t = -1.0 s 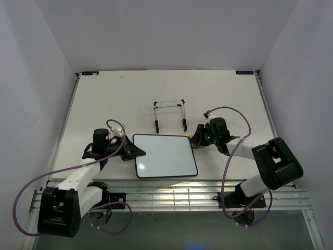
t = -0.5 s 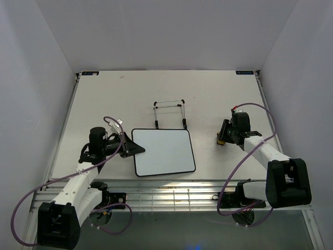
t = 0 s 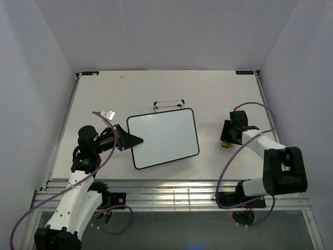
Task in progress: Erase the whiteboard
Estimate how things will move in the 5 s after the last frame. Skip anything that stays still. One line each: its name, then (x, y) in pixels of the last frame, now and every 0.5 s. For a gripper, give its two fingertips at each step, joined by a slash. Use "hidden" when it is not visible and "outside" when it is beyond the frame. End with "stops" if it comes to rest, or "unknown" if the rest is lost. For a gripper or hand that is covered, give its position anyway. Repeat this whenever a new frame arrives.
black-framed whiteboard: (163, 139) (164, 126) (169, 110) (170, 105) (168, 103) (167, 103) (169, 106) stops
robot's left gripper: (143, 139)/(143, 139) (143, 130)/(143, 130) (149, 110)/(149, 110) (149, 104)/(149, 104) (148, 102)/(148, 102) (148, 101)/(148, 101) (148, 105)/(148, 105) (149, 109)/(149, 109) (147, 109)/(149, 111) (139, 106)/(142, 108) (120, 92)/(125, 93)
robot's right gripper: (224, 139)/(234, 141) (221, 130)/(238, 134) (217, 129)/(232, 130) (215, 134)/(229, 132) (214, 135)/(228, 132) (213, 136)/(227, 133) (213, 136)/(227, 133) (213, 137)/(226, 133) (212, 137)/(226, 134) (212, 137)/(226, 134) (214, 134)/(228, 133)

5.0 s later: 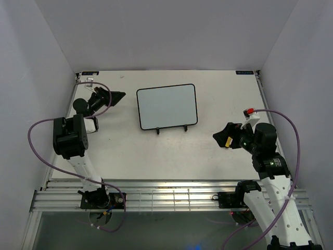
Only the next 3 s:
robot's left gripper: (120, 92)/(125, 93) (108, 96)/(115, 90) (102, 112)/(116, 108) (100, 122)/(118, 121) (90, 129)/(110, 130) stops
robot's right gripper: (214, 134)/(228, 133) (220, 132)/(235, 135) (229, 123)/(247, 124) (229, 129)/(247, 128) (229, 132)/(248, 131) (231, 135)/(251, 134) (232, 135)/(251, 134)

